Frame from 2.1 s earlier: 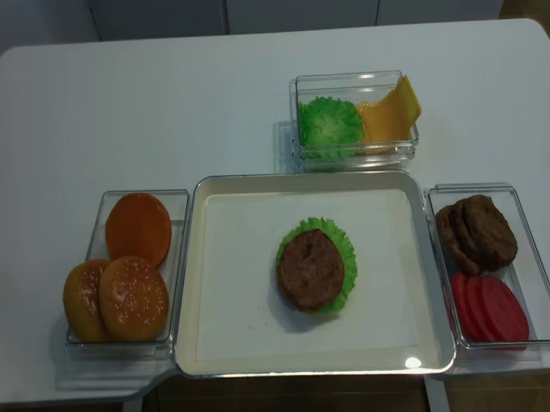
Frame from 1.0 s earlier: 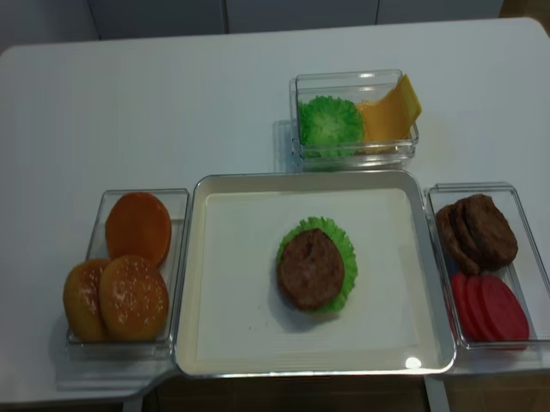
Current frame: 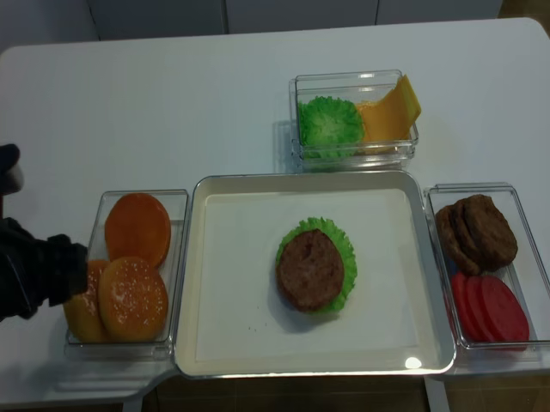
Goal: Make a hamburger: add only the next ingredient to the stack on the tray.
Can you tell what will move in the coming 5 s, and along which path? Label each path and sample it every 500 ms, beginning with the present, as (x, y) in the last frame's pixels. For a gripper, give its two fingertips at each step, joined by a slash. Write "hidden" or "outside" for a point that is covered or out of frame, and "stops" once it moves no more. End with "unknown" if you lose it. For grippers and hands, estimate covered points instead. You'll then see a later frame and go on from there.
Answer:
sesame top bun: (91, 301) (91, 301) (91, 301) (91, 301) (91, 300) (90, 298) (91, 283) (99, 205) (156, 165) (245, 218) (283, 233)
sesame top bun: (133, 299) (133, 299) (133, 299) (134, 298) (136, 297) (137, 296) (141, 293) (142, 288) (137, 294) stops
plain bottom bun: (138, 231) (138, 231) (138, 231) (138, 231) (138, 231) (139, 233) (140, 245) stops
black gripper: (87, 268)/(76, 294) (84, 273)/(72, 298) (94, 281)/(77, 307) (99, 285)/(81, 307) (101, 288)/(84, 304) (100, 284)/(84, 301) (97, 268)/(84, 287) (98, 194)/(84, 214) (150, 156)/(136, 175) (238, 205)/(223, 224) (277, 218)/(263, 238)

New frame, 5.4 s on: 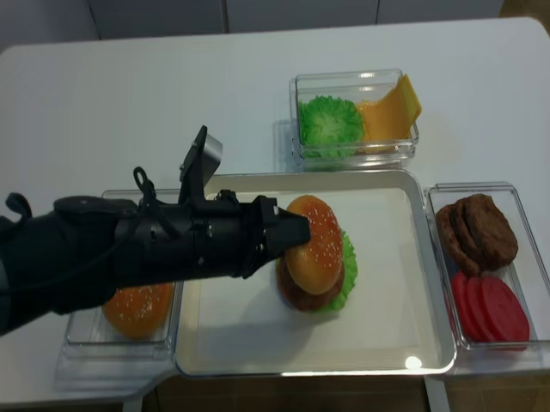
sesame top bun: (313, 245) (313, 258) (313, 249) (313, 247) (319, 255) (323, 256) (323, 255) (322, 255) (324, 264) (322, 261) (319, 260)
black gripper: (308, 229)/(294, 249) (309, 243)/(294, 261) (310, 234)/(295, 253) (310, 232)/(296, 251) (316, 240)/(300, 259) (318, 240)/(303, 260) (318, 239)/(303, 259) (317, 240)/(302, 260) (318, 248)/(303, 267) (316, 245)/(301, 264) (314, 241)/(296, 265)

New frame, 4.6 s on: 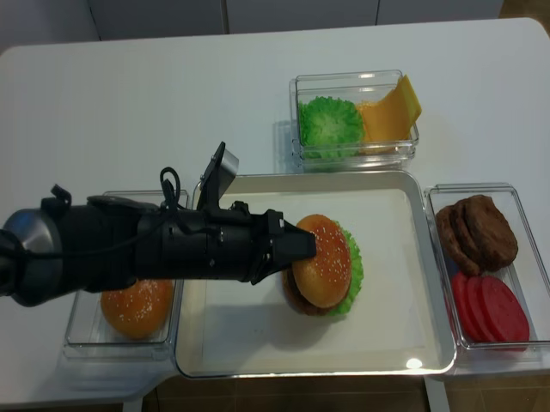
black gripper: (315, 245)/(301, 264) (314, 240)/(295, 266) (315, 235)/(289, 271) (313, 233)/(286, 270) (317, 234)/(290, 272) (311, 227)/(284, 262) (292, 198)/(266, 226) (245, 174)/(223, 204) (172, 250)/(151, 283) (99, 326)/(79, 362) (61, 366)/(41, 403)

